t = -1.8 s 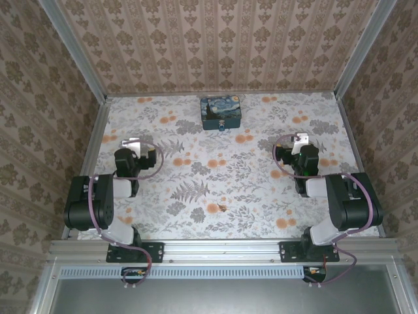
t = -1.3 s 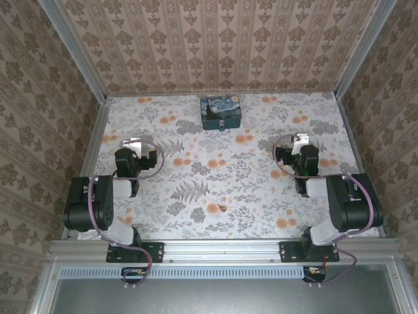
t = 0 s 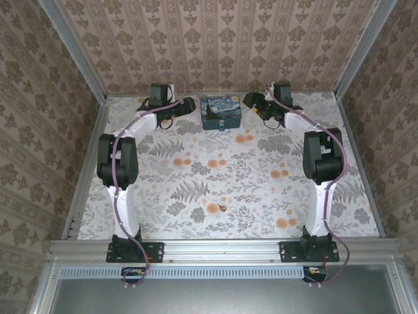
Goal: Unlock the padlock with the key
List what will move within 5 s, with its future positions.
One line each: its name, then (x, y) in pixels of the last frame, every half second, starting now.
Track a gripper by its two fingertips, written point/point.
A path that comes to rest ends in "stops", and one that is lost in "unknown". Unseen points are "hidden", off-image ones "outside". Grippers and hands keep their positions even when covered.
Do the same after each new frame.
small blue painted tin box: (221, 113) (221, 113) (221, 113) (224, 129) (225, 144) (224, 150) stops
small key with brown cord: (222, 208) (222, 208) (222, 208) (222, 208) (222, 208) (222, 208) hidden hidden hidden hidden (227, 194)
robot's left gripper: (176, 110)/(192, 105) (189, 113)/(202, 106) (202, 108)/(212, 102) (205, 121)/(215, 117) (205, 147)/(217, 144) (203, 148)/(219, 144) (176, 134)/(194, 128) (161, 145)/(177, 134) (166, 145)/(181, 135) (166, 146)/(182, 135) (175, 149)/(190, 140)
robot's right gripper: (244, 101)/(253, 109) (235, 104)/(245, 112) (236, 107)/(240, 110) (239, 120)/(241, 122) (241, 146)/(245, 149) (237, 148)/(247, 154) (232, 171)/(243, 171) (219, 209)/(228, 202) (219, 210)/(225, 203) (222, 203)/(222, 203) (220, 187)/(220, 187)

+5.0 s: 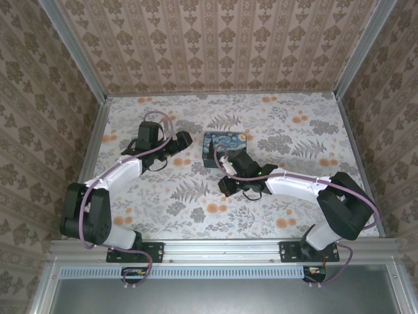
robot's left gripper: (174, 149)/(190, 140) (185, 152)/(201, 144) (185, 153)/(201, 145) (185, 152)/(201, 144) (183, 152)/(199, 144) (183, 151)/(199, 143) (184, 150)/(199, 142) stops
robot's right gripper: (220, 187)/(220, 187) (223, 189)/(223, 188) (221, 193)/(232, 189) (225, 195)/(235, 188) (226, 195)/(235, 187) (228, 190)/(230, 188) (226, 192)/(226, 191) (222, 189)/(225, 187) (221, 197)/(230, 190) (220, 197)/(228, 189) (223, 193)/(226, 189)

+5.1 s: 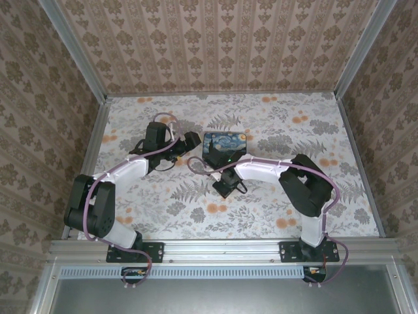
small key with brown cord: hidden hidden hidden hidden hidden hidden hidden hidden (223, 175) (223, 166) (224, 158)
robot's left gripper: (186, 151)/(200, 141) (186, 151)/(200, 141) (187, 152)/(200, 141) (179, 147)/(192, 136) (175, 147)/(187, 135) (173, 147)/(185, 135) (173, 147)/(185, 135) (174, 148)/(186, 136) (184, 152)/(196, 141) (201, 155)/(209, 141) (216, 153)/(218, 138)
robot's right gripper: (224, 190)/(224, 190) (223, 189)/(224, 188) (218, 189)/(226, 183) (218, 193)/(227, 186) (217, 195)/(226, 186) (220, 192)/(225, 186) (217, 186)/(218, 186) (217, 181)/(217, 181) (217, 176)/(218, 176) (219, 159)/(219, 158) (215, 147)/(216, 147)

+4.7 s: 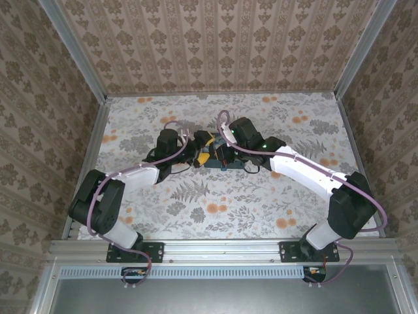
robot's left gripper: (209, 154)/(214, 139) (219, 150)/(220, 135) (220, 145)/(219, 132) (220, 146)/(218, 134) (219, 145)/(218, 135) (218, 143)/(218, 138) (217, 141)/(217, 141) (213, 132)/(213, 132) (220, 132)/(220, 132) stops
robot's right gripper: (218, 153)/(219, 153) (214, 145)/(215, 145) (214, 145)/(215, 145) (218, 147)/(218, 147) (219, 147)/(220, 147) (220, 148)/(220, 148) (220, 149)/(221, 149) (229, 143)/(238, 145) (220, 131)/(224, 133) (221, 134)/(223, 136) (217, 136)/(219, 139)

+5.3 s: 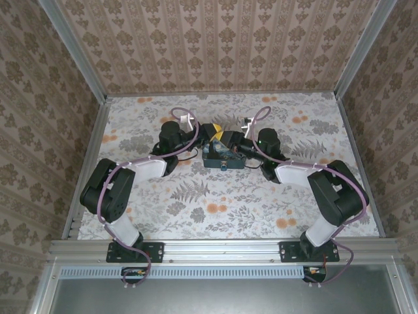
robot's left gripper: (220, 129)/(220, 129) (218, 129)/(220, 126) (197, 123)/(201, 114) (205, 137)/(209, 126) (215, 143)/(218, 133) (216, 141)/(218, 135) (217, 139)/(217, 137) (217, 136)/(217, 136) (214, 124)/(214, 124) (214, 120)/(214, 120) (214, 118)/(214, 118)
robot's right gripper: (216, 135)/(218, 138) (216, 134)/(216, 134) (220, 138)/(220, 138) (220, 145)/(221, 145) (220, 145)/(220, 144) (216, 146)/(216, 146) (216, 144)/(217, 143) (219, 145)/(230, 138) (226, 135)/(235, 136) (223, 126)/(226, 130) (219, 122)/(221, 125)

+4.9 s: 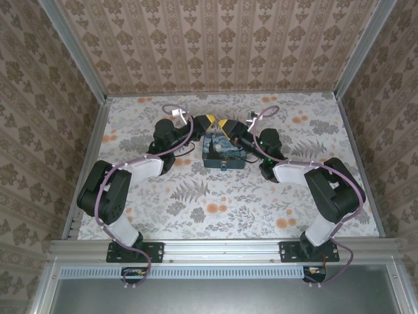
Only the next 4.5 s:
small key with brown cord: (216, 121) hidden hidden hidden hidden hidden (223, 165) hidden hidden hidden
robot's left gripper: (214, 118)/(214, 118) (215, 119)/(215, 119) (215, 118)/(215, 118) (214, 118)/(214, 118) (209, 119)/(211, 115) (186, 124)/(190, 119) (206, 160)/(216, 159) (213, 175)/(226, 177) (218, 169)/(231, 172) (221, 165)/(234, 169)
robot's right gripper: (220, 122)/(222, 126) (215, 124)/(216, 127) (213, 124)/(213, 126) (212, 124)/(212, 126) (214, 124)/(214, 124) (225, 131)/(225, 131) (231, 138)/(231, 138) (239, 142)/(239, 142) stops

